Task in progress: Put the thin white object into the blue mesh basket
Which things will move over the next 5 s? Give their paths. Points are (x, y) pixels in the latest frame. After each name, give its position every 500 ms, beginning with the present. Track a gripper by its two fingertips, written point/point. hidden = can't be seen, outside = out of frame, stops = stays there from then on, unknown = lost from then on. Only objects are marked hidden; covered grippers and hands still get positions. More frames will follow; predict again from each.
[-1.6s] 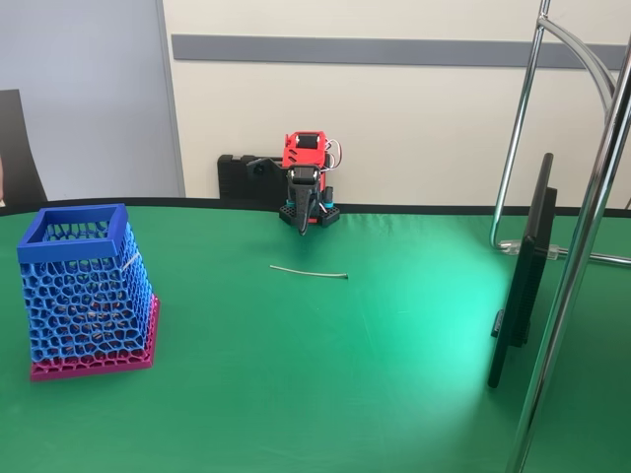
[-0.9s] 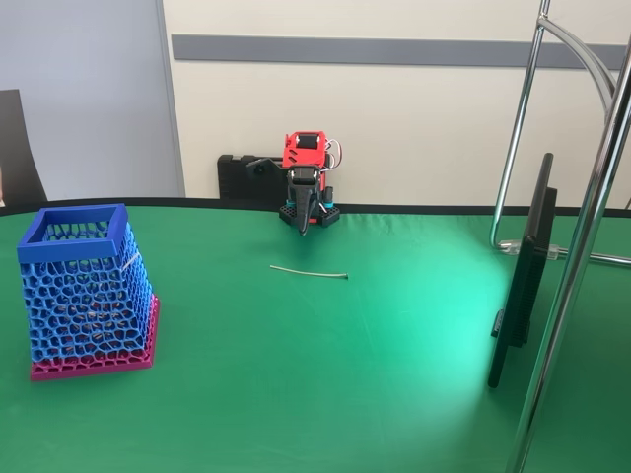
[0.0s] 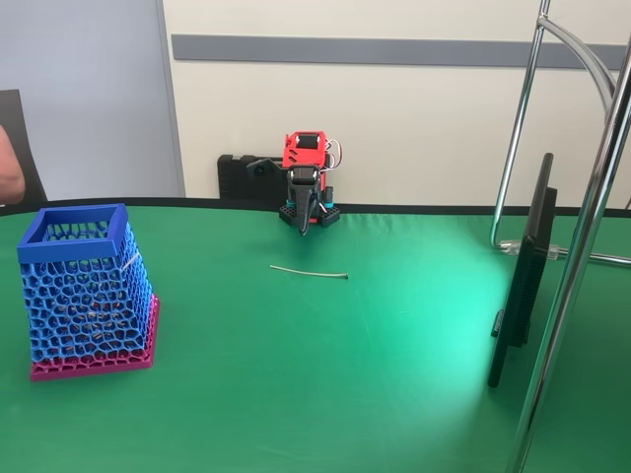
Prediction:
gripper: (301, 237)/(301, 237) (301, 237)/(301, 237) (317, 236)/(317, 236) (328, 239)/(328, 239) (327, 247)/(327, 247) (334, 259)/(333, 261) (335, 268)/(334, 272) (343, 274)/(343, 277) (343, 275)/(343, 278) (341, 274)/(341, 276) (338, 270)/(338, 271)

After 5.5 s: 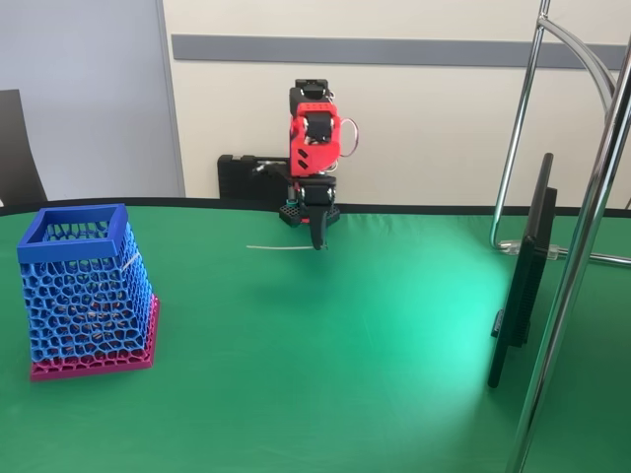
thin white cable: (287, 248) (231, 213) (176, 172) (144, 162) (121, 167) (107, 161) (54, 142) (41, 163) (45, 190) (55, 215) (58, 244)
gripper: (317, 250)/(317, 251) (251, 217)/(250, 216) (207, 180)/(206, 179) (167, 166)/(165, 165) (141, 169)/(140, 167) (122, 164)/(120, 162) (64, 147)/(64, 144) (47, 171)/(46, 168) (49, 173)/(42, 156) (56, 149)/(31, 96) (61, 160)/(30, 111)

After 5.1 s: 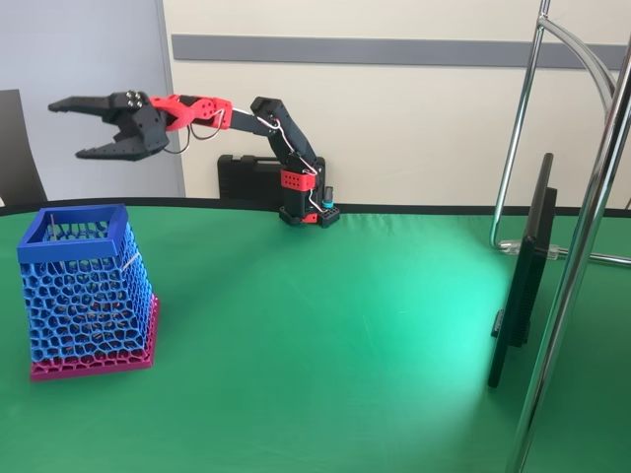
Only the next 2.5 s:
thin white cable: (58, 250) (63, 268) (68, 285) (71, 296) stops
gripper: (69, 151)/(39, 104) (143, 96)/(136, 85) (230, 99)/(230, 99) (286, 143)/(286, 143) (295, 197)/(295, 197) (294, 233)/(294, 233)

